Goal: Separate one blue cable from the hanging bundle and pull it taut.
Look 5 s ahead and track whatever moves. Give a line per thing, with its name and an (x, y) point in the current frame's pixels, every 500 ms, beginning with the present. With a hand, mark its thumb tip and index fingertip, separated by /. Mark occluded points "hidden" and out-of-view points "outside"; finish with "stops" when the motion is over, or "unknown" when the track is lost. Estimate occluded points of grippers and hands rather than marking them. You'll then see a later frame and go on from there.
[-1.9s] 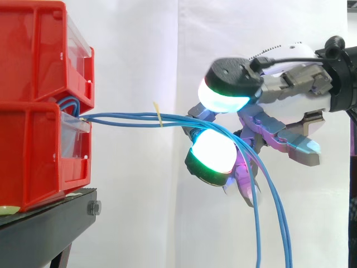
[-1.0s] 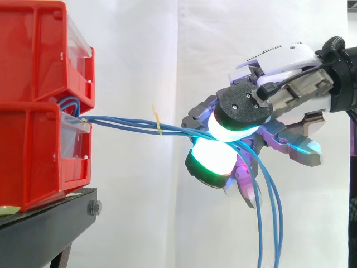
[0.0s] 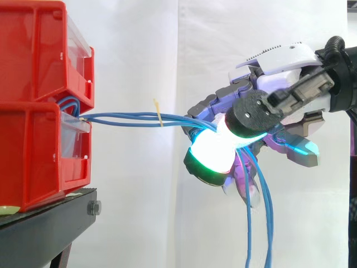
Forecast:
blue cable: (220, 132) (221, 137) (220, 137) (218, 133) (221, 134) (224, 133) (229, 110) (233, 92) (237, 92) stops
blue cable: (213, 128) (213, 134) (212, 135) (211, 130) (214, 131) (213, 130) (219, 105) (224, 85) (225, 86) (226, 87) (227, 89)
blue cable: (220, 130) (221, 135) (220, 135) (219, 131) (222, 132) (224, 131) (228, 107) (232, 87) stops
five-fingered robot hand: (231, 137)/(217, 146) (227, 133)/(218, 149) (230, 141)/(216, 149) (234, 145)/(214, 147) (217, 105)/(215, 146) (222, 121)/(215, 143) (222, 94)/(211, 117) (224, 71)/(208, 96) (231, 71)/(210, 96) (237, 74)/(211, 97) (240, 81)/(210, 97)

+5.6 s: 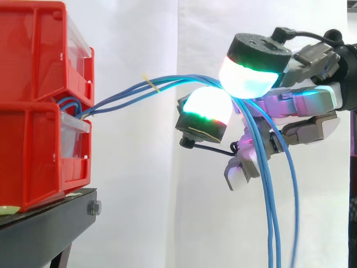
blue cable: (237, 95) (237, 94) (242, 95) (239, 94) (241, 96) (240, 100) (239, 112) (235, 116) (234, 116) (237, 117) (238, 118)
blue cable: (227, 91) (228, 89) (228, 88) (227, 88) (226, 89) (228, 95) (230, 106) (229, 109) (229, 109) (231, 112) (234, 112)
blue cable: (230, 90) (231, 89) (232, 88) (231, 88) (231, 89) (231, 94) (232, 106) (232, 111) (233, 111) (234, 112) (237, 111)
five-fingered robot hand: (244, 89)/(209, 97) (212, 80)/(210, 97) (214, 79)/(212, 97) (220, 74)/(211, 97) (228, 71)/(212, 99) (235, 82)/(214, 104) (223, 92)/(212, 110) (216, 89)/(210, 112) (218, 85)/(211, 113) (221, 89)/(211, 113) (215, 85)/(212, 112)

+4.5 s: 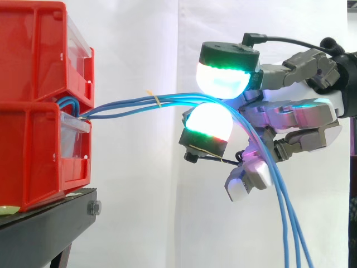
blue cable: (234, 112) (237, 111) (235, 110) (236, 109) (236, 108) (236, 107) (235, 106) (235, 105) stops
five-fingered robot hand: (221, 89)/(211, 113) (215, 85)/(212, 112) (244, 104)/(212, 112) (249, 104)/(213, 112) (255, 103)/(213, 112) (239, 97)/(214, 112) (236, 96)/(213, 112) (240, 88)/(213, 111) (222, 74)/(213, 111) (246, 99)/(213, 111) (223, 82)/(213, 111)

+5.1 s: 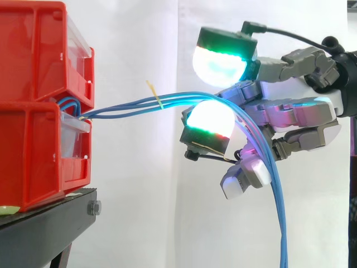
blue cable: (231, 107) (231, 108) (232, 108) (232, 109) (233, 109) (232, 107) (219, 116) (196, 133) (174, 150) (172, 149) (168, 151)
blue cable: (233, 104) (233, 105) (234, 105) (234, 106) (234, 107) (234, 104) (222, 114) (202, 132) (181, 150) (178, 149) (174, 152)
five-fingered robot hand: (216, 77)/(213, 111) (237, 96)/(212, 111) (240, 90)/(212, 111) (216, 79)/(212, 111) (228, 93)/(212, 111) (221, 87)/(211, 108) (219, 81)/(212, 107) (221, 76)/(214, 107) (222, 71)/(215, 107) (231, 90)/(215, 108) (234, 103)/(215, 112)

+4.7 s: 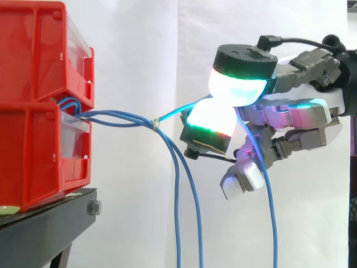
blue cable: (237, 116) (237, 118) (214, 99) (203, 105) (200, 139) (199, 143) (198, 138) (201, 134) (208, 126) (208, 127) (204, 143)
blue cable: (171, 149) (166, 152) (159, 148) (154, 155) (149, 162) (148, 164) (147, 166) (149, 165) (154, 161) (154, 160) (150, 163)
blue cable: (176, 149) (172, 154) (167, 150) (159, 156) (152, 166) (151, 168) (150, 168) (152, 168) (158, 164) (158, 162) (154, 167)
five-fingered robot hand: (234, 97)/(214, 108) (235, 107)/(215, 114) (213, 110)/(190, 110) (205, 128)/(183, 124) (209, 169)/(190, 155) (214, 170)/(193, 159) (219, 159)/(194, 156) (223, 152)/(198, 153) (226, 143)/(203, 145) (231, 144)/(207, 147) (237, 168)/(216, 169)

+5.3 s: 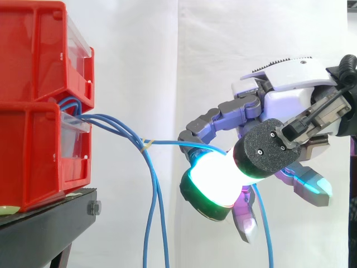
blue cable: (204, 146) (205, 151) (207, 156) (208, 161) (208, 162) (209, 163) (209, 163) (209, 162) (209, 164) (209, 161) (210, 167)
blue cable: (150, 164) (148, 165) (147, 167) (146, 169) stops
five-fingered robot hand: (240, 173)/(219, 173) (247, 178)/(226, 179) (254, 183)/(234, 186) (261, 188)/(241, 192) (254, 180)/(241, 192) (247, 171)/(241, 192) (246, 166)/(241, 192) (244, 155)/(241, 191) (247, 166)/(241, 192) (232, 122)/(242, 191) (243, 167)/(242, 192)

